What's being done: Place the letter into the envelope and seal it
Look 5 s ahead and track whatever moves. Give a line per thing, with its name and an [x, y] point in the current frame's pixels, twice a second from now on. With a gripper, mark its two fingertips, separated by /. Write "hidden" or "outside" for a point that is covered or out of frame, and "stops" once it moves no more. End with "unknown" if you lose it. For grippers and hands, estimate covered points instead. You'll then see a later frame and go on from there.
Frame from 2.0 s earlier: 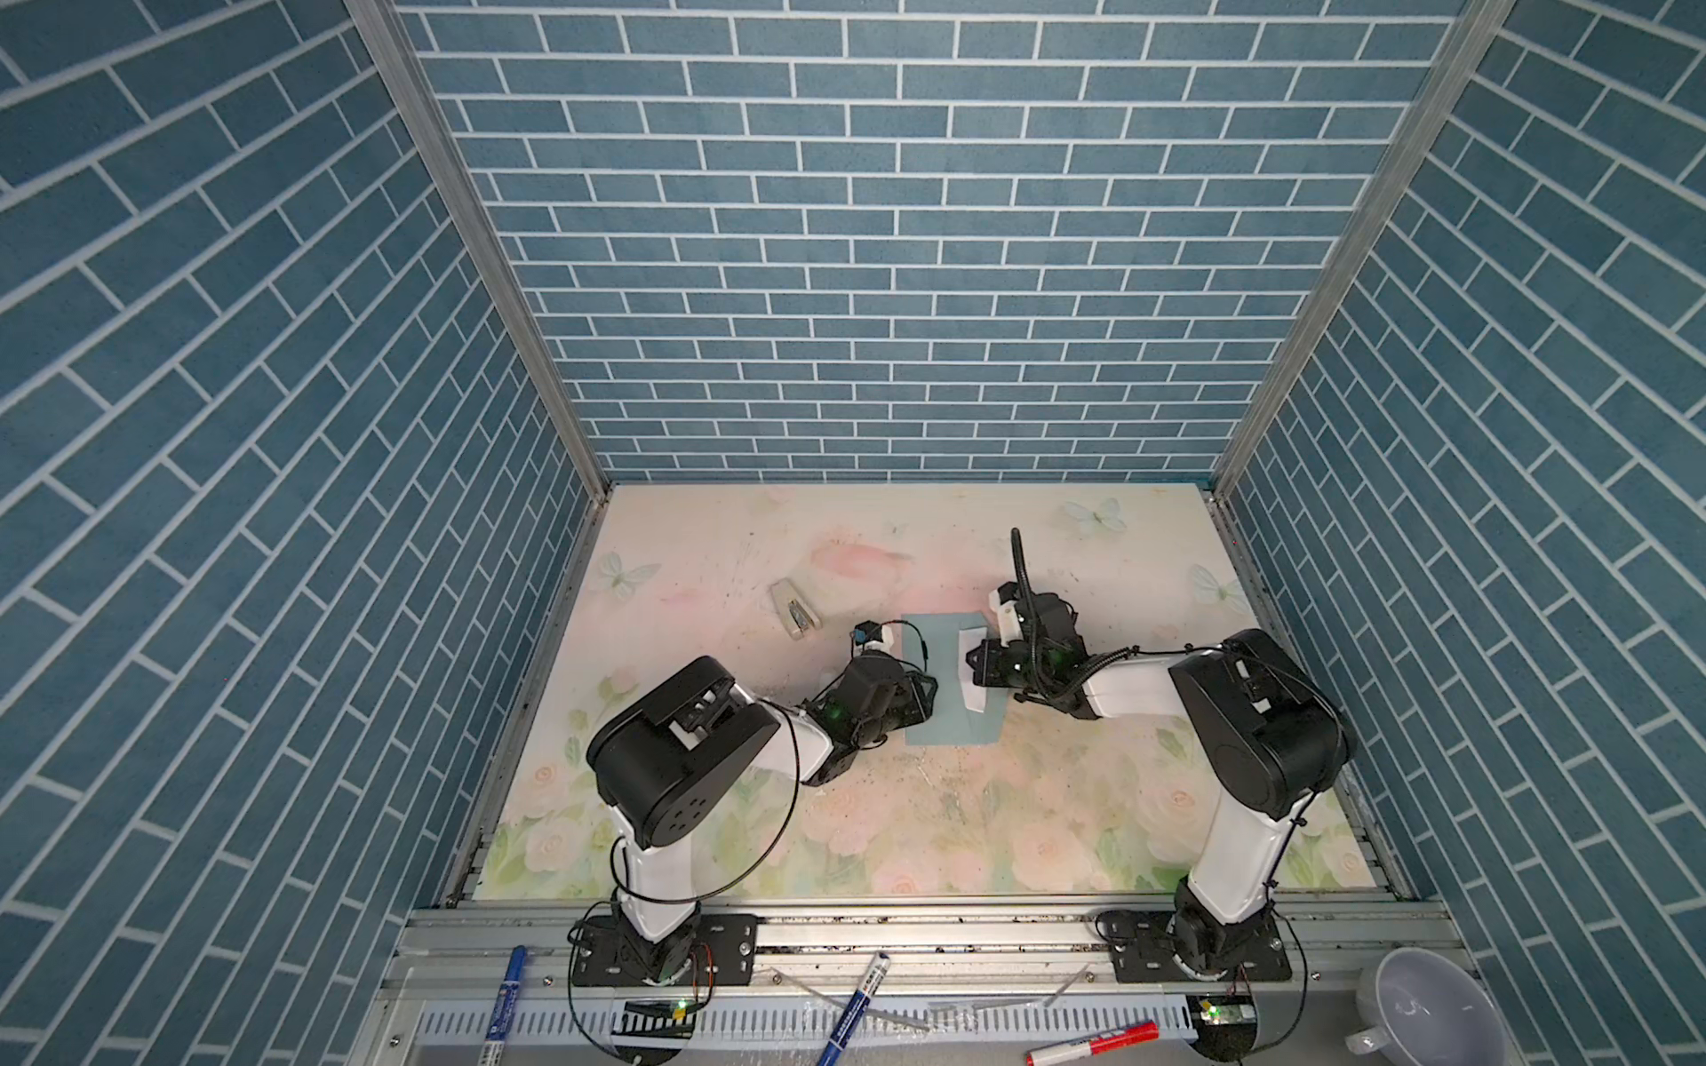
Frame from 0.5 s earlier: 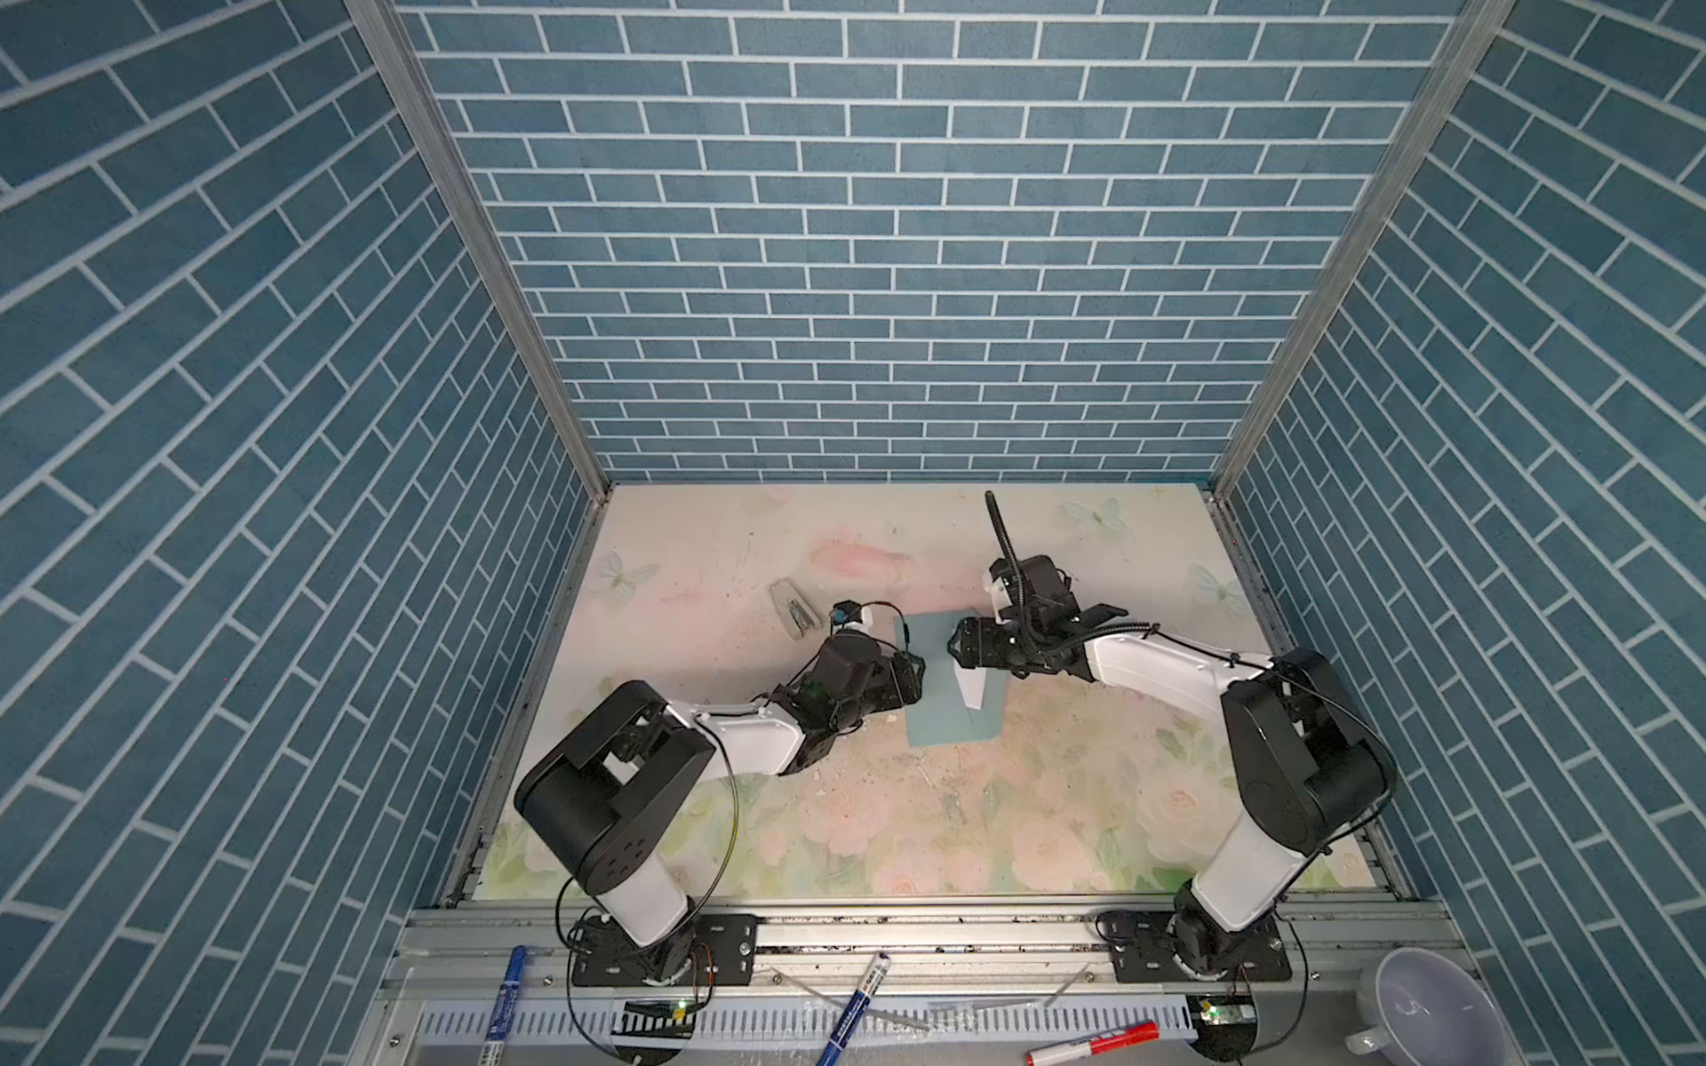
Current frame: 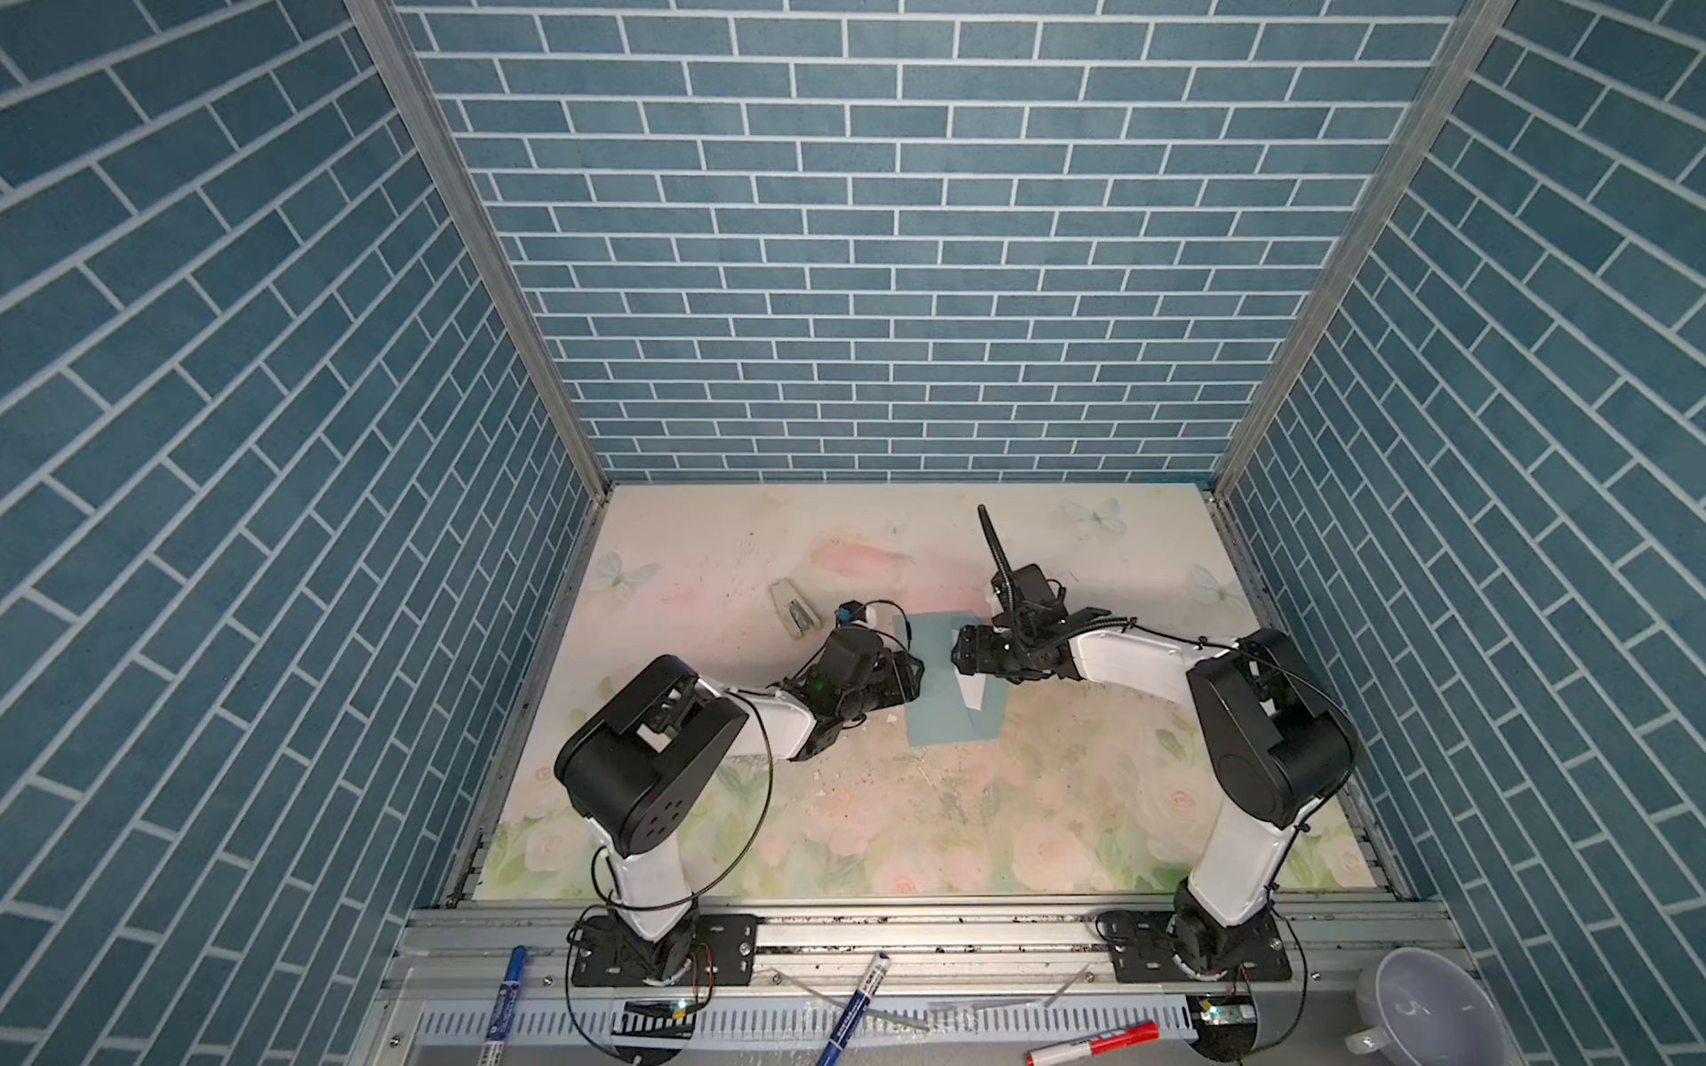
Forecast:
robot's left gripper: [887, 674]/[921, 665] [897, 669]/[923, 663] [900, 666]/[925, 660] [902, 665]/[926, 659] [898, 669]/[923, 663] [897, 672]/[921, 665] [899, 673]/[922, 665] [900, 673]/[923, 665] [901, 671]/[923, 664] [900, 671]/[923, 664] [855, 619]/[900, 616]
robot's right gripper: [952, 657]/[996, 662] [948, 650]/[983, 656] [941, 649]/[972, 655] [936, 645]/[966, 654] [945, 629]/[980, 638] [945, 646]/[977, 654] [948, 662]/[972, 668] [943, 663]/[962, 668] [938, 664]/[956, 669] [935, 662]/[955, 667] [982, 601]/[1019, 605]

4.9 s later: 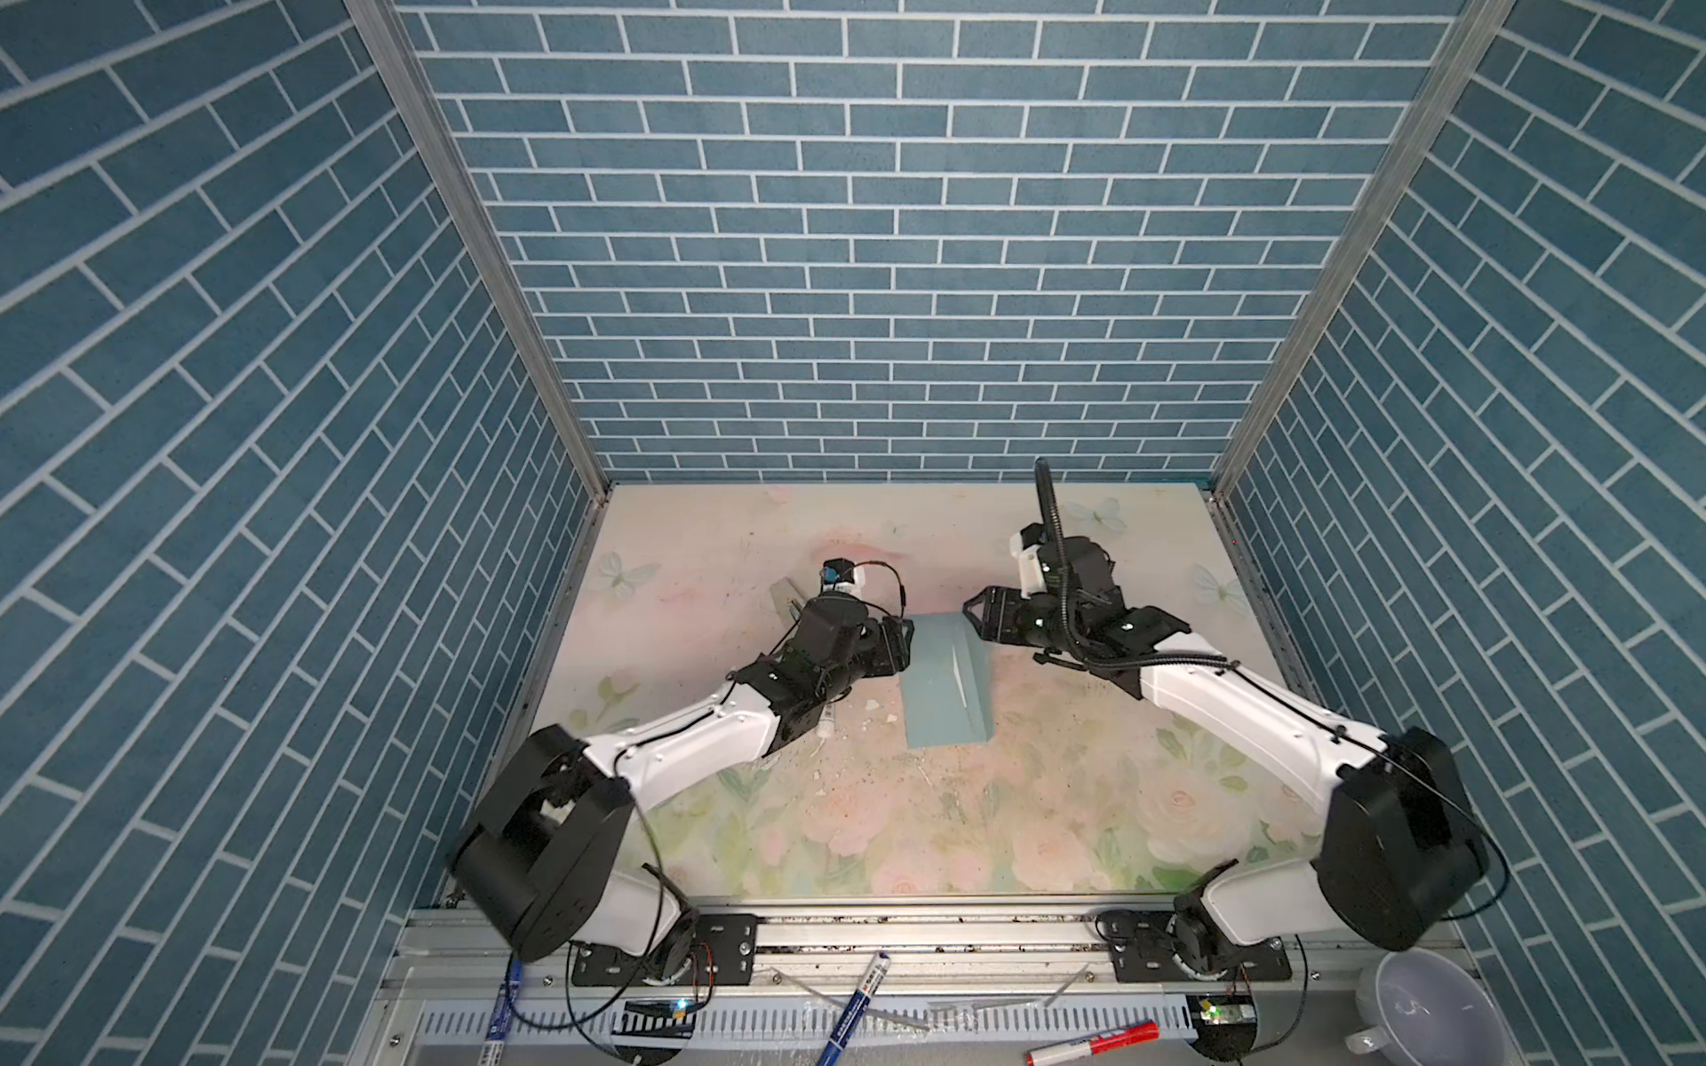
blue envelope: [944, 677] [944, 677] [944, 677] [941, 677] [949, 652] [967, 619] [968, 628] [975, 634] [990, 630] [994, 632] [981, 640]
robot's left gripper: [872, 631]/[912, 626] [791, 618]/[860, 622] [773, 634]/[844, 638] [771, 641]/[841, 645] [772, 644]/[842, 648] [774, 645]/[843, 649] [787, 639]/[852, 644] [850, 629]/[906, 654] [979, 624]/[1016, 658] [997, 635]/[1019, 658] [999, 652]/[1000, 653]
robot's right gripper: [965, 609]/[998, 613] [999, 610]/[1044, 615] [970, 632]/[1008, 635] [960, 640]/[982, 641] [969, 641]/[970, 642] [1019, 603]/[1019, 604] [1011, 629]/[1014, 637] [1020, 615]/[1052, 648] [1072, 642]/[1128, 667] [1082, 648]/[1137, 673] [1090, 659]/[1145, 685]

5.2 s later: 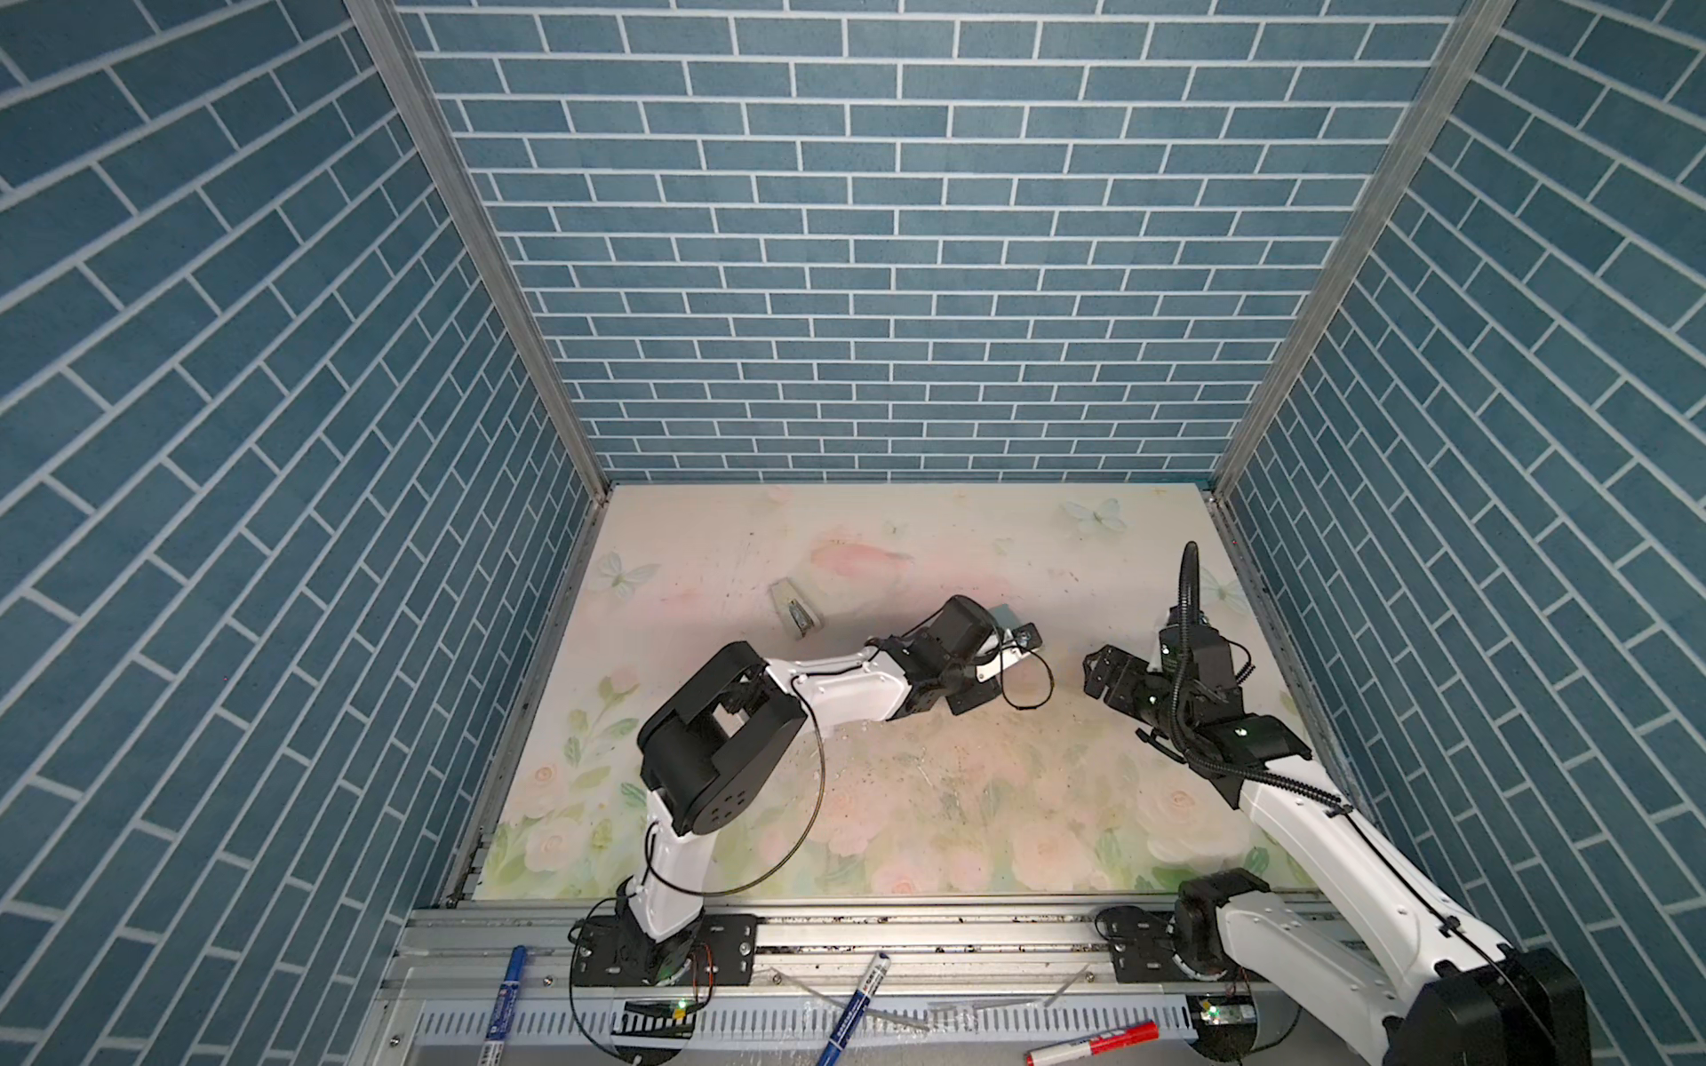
blue envelope: [973, 645] [966, 669] [962, 682] [962, 685] stops
robot's left gripper: [988, 666]/[989, 667] [975, 702]/[975, 703] [974, 709]/[975, 730] [974, 658]/[991, 701] [920, 631]/[937, 645] [930, 667]/[931, 667] [922, 685]/[923, 686] [917, 687]/[918, 687] [916, 687]/[917, 687] [908, 676]/[917, 679] [823, 637]/[867, 650]
robot's right gripper: [1088, 661]/[1142, 686] [1072, 670]/[1112, 687] [1046, 671]/[1064, 681] [1016, 680]/[1030, 687] [983, 683]/[993, 687] [969, 697]/[970, 697] [961, 710]/[962, 711] [960, 730]/[962, 730] stops

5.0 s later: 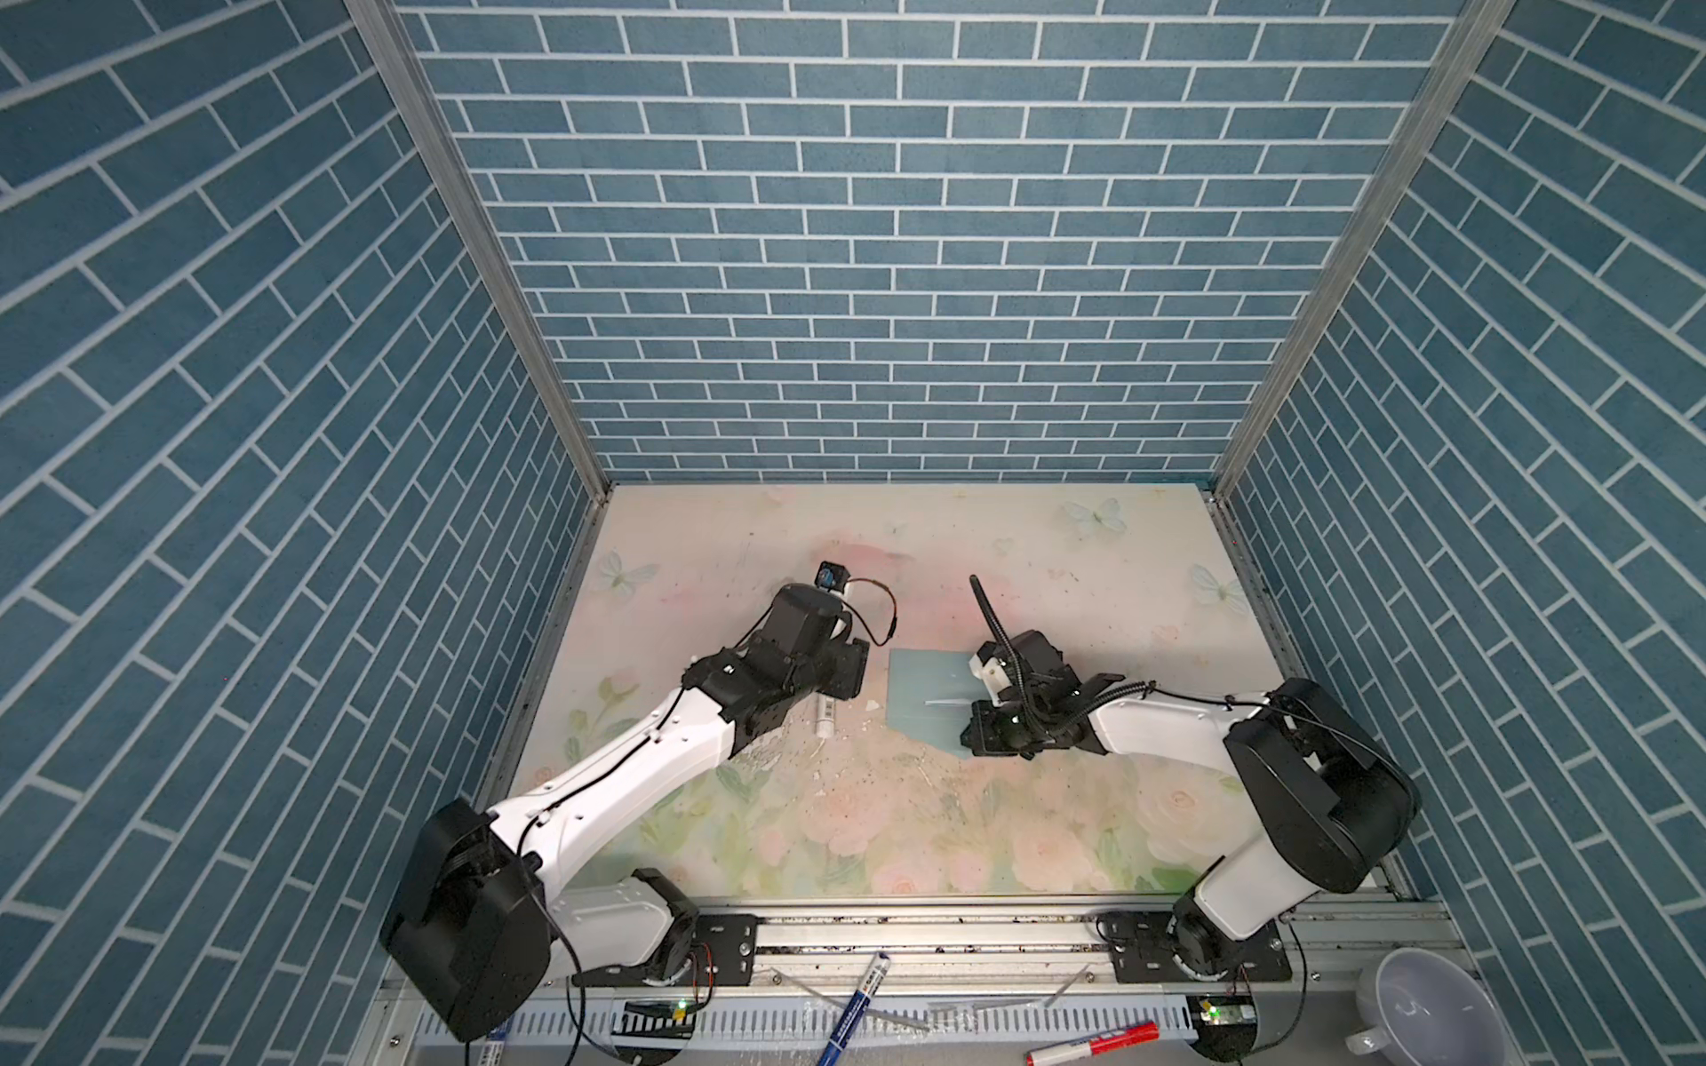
white glue stick: [826, 709] hidden hidden hidden hidden hidden [885, 666] stops
robot's left gripper: [823, 637]/[867, 650] [792, 690]/[843, 702] [803, 702]/[839, 711] [814, 705]/[836, 709] [822, 701]/[839, 705] [845, 660]/[860, 669] [883, 659]/[896, 673] [890, 661]/[902, 677] stops
robot's right gripper: [962, 742]/[963, 742] [960, 740]/[961, 740] [960, 740]/[961, 740] [960, 740]/[961, 740] [956, 738]/[965, 738] [957, 665]/[990, 656] [934, 642]/[971, 629] [904, 642]/[937, 627] [897, 657]/[917, 648] [899, 655]/[910, 649] [913, 653]/[925, 647]

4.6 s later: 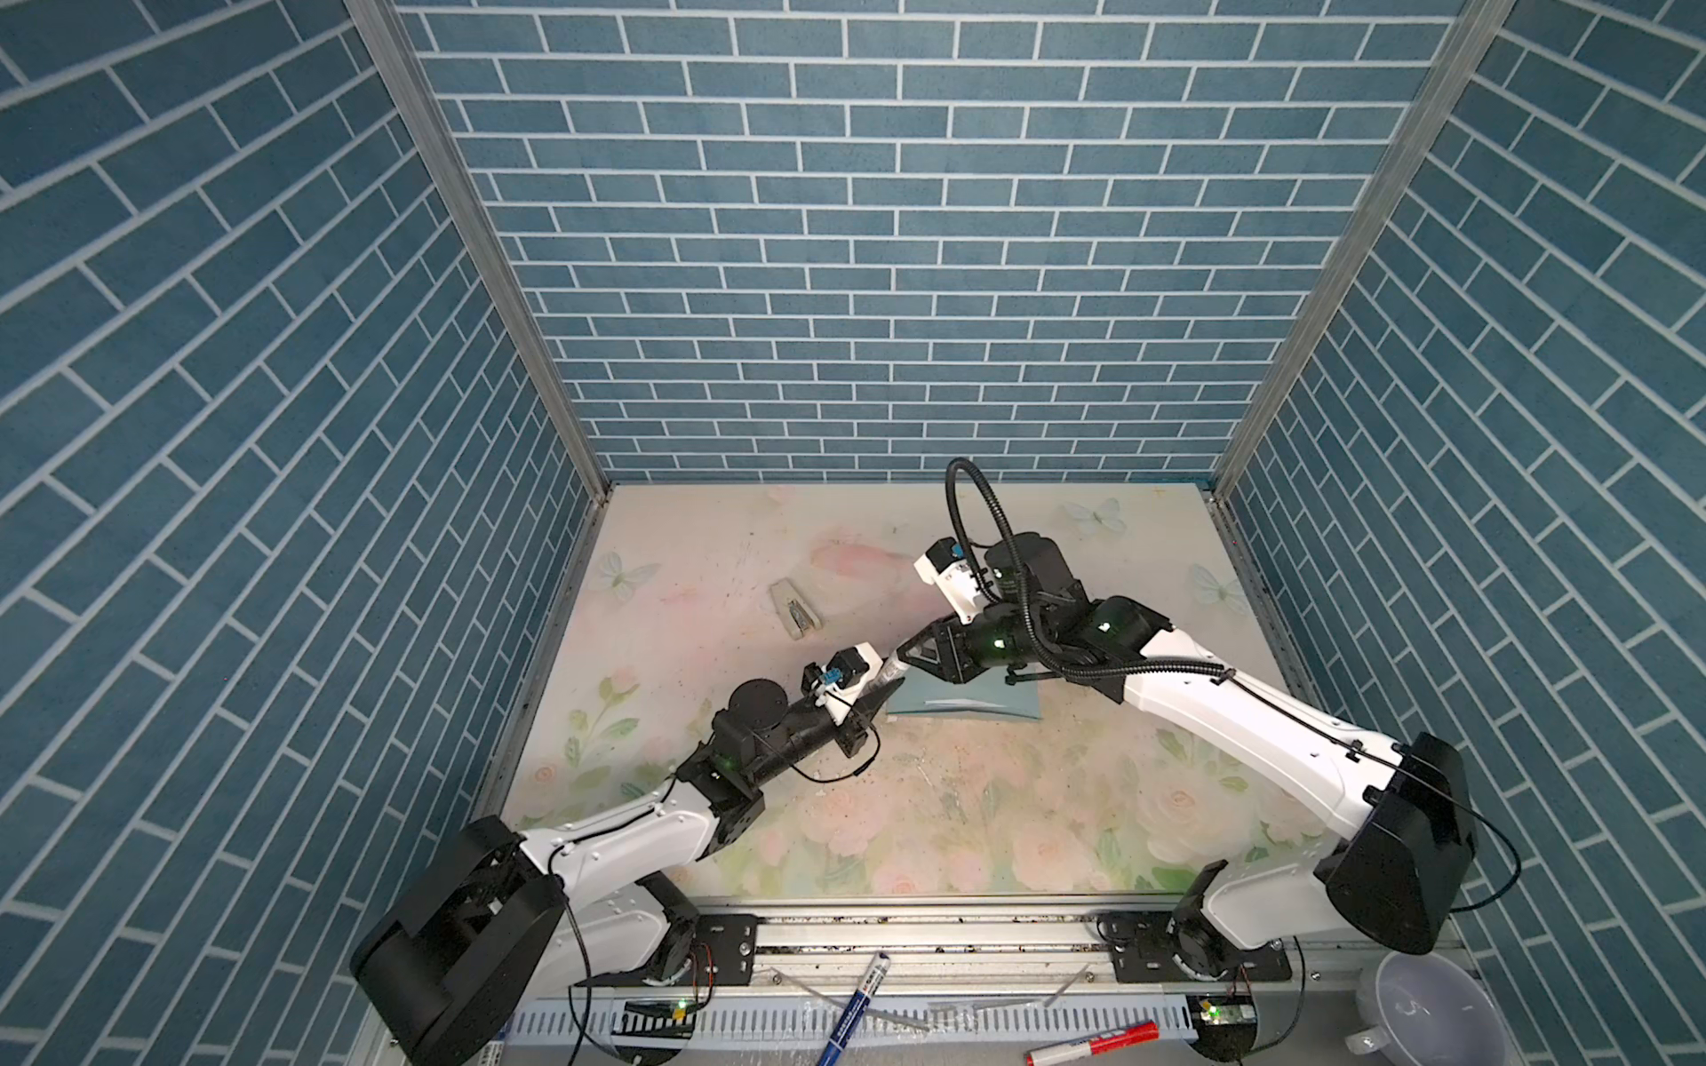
white glue stick: [882, 677] [891, 675] [896, 672] [896, 669] [896, 669] [893, 665] [895, 649] [900, 641] stops
clear glue cap: [901, 658] [926, 640] [1016, 592] hidden hidden hidden hidden hidden hidden hidden hidden
robot's left gripper: [891, 664]/[903, 680] [897, 669]/[908, 686] [896, 669]/[908, 685] [894, 668]/[906, 684] [894, 668]/[906, 684] [894, 665]/[906, 681] [893, 645]/[907, 659] [902, 639]/[916, 651] stops
robot's right gripper: [899, 655]/[910, 649] [920, 645]/[931, 639] [1007, 593]/[1021, 592] [1060, 623]/[1075, 624] [1064, 638]/[1079, 639] [1052, 636]/[1089, 638] [1044, 578]/[1087, 584] [946, 600]/[977, 583] [907, 624]/[934, 603] [891, 623]/[911, 604] [892, 620]/[900, 611]

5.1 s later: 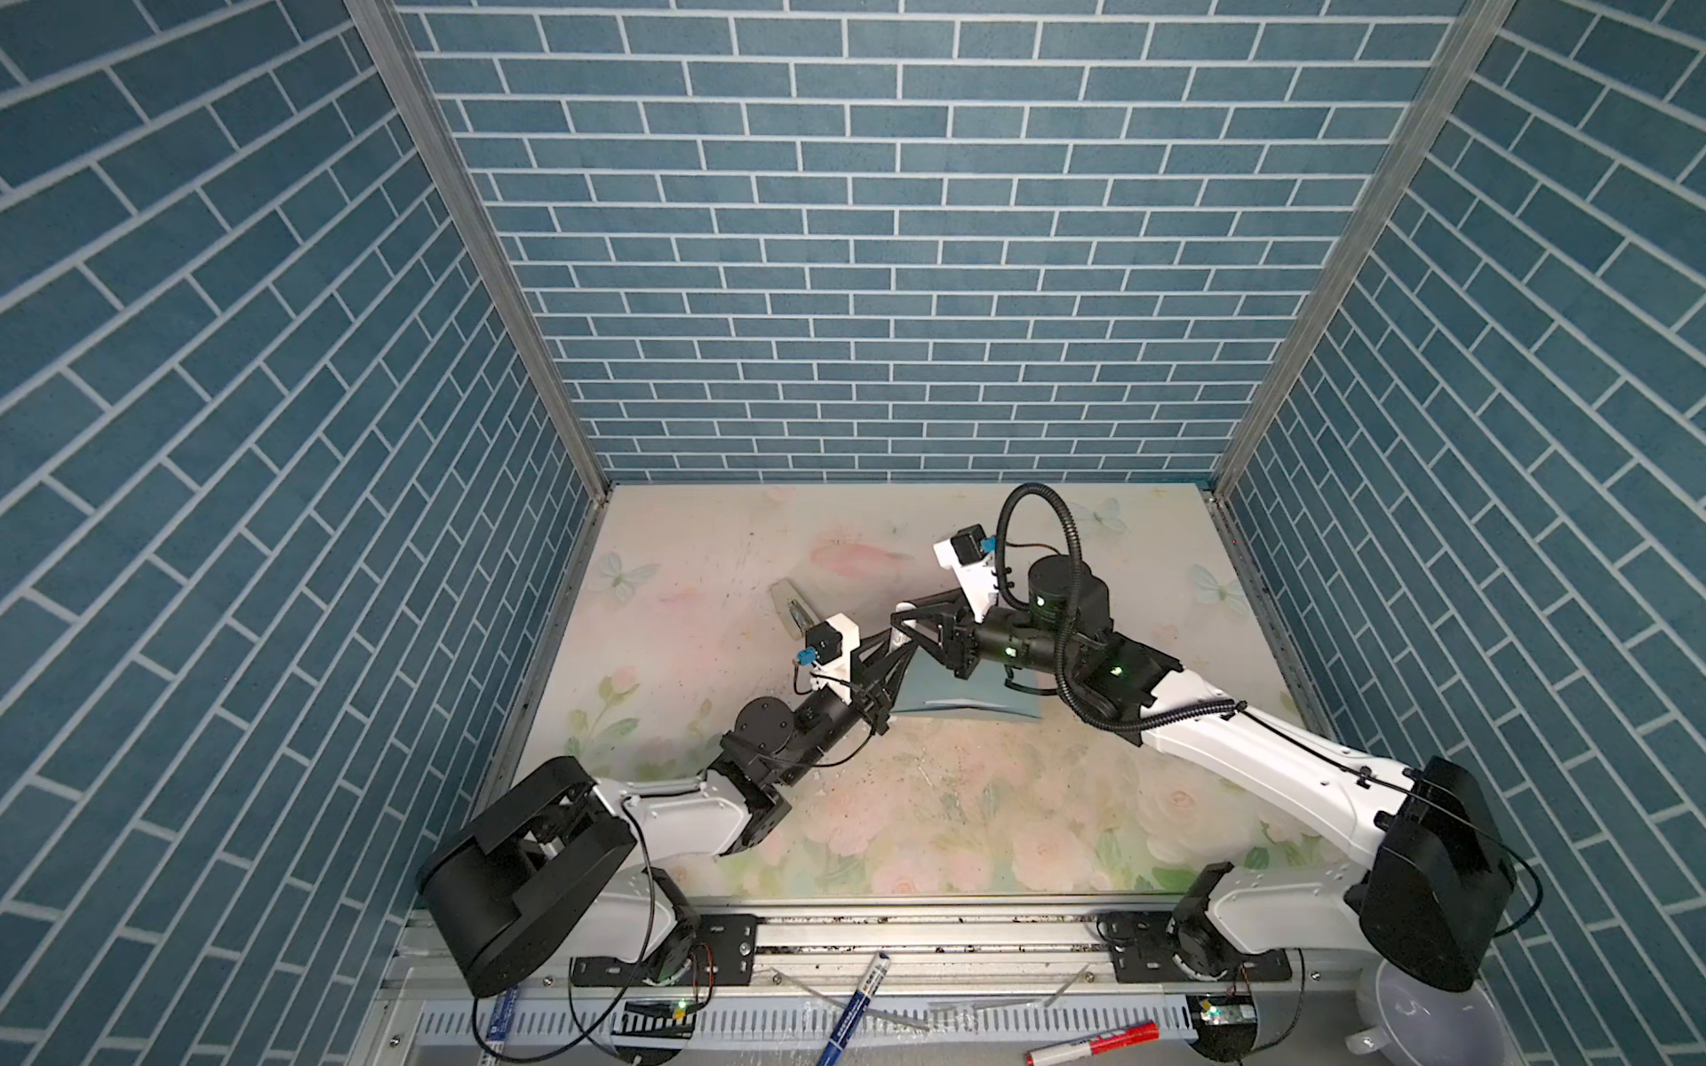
white glue stick: [901, 632] [925, 642] [930, 670] [935, 698] [921, 677] [903, 644] [885, 610] stops
robot's left gripper: [902, 632]/[916, 643] [895, 630]/[932, 670] [921, 673]/[944, 715] [934, 679]/[950, 711] [940, 683]/[948, 697] [916, 634]/[927, 643] [885, 602]/[894, 601] stops
robot's right gripper: [891, 620]/[899, 611] [908, 641]/[916, 630] [919, 673]/[924, 659] [914, 681]/[919, 667] [913, 681]/[918, 667] [938, 661]/[969, 609] [923, 668]/[954, 620] [906, 650]/[931, 614] [903, 646]/[921, 621] stops

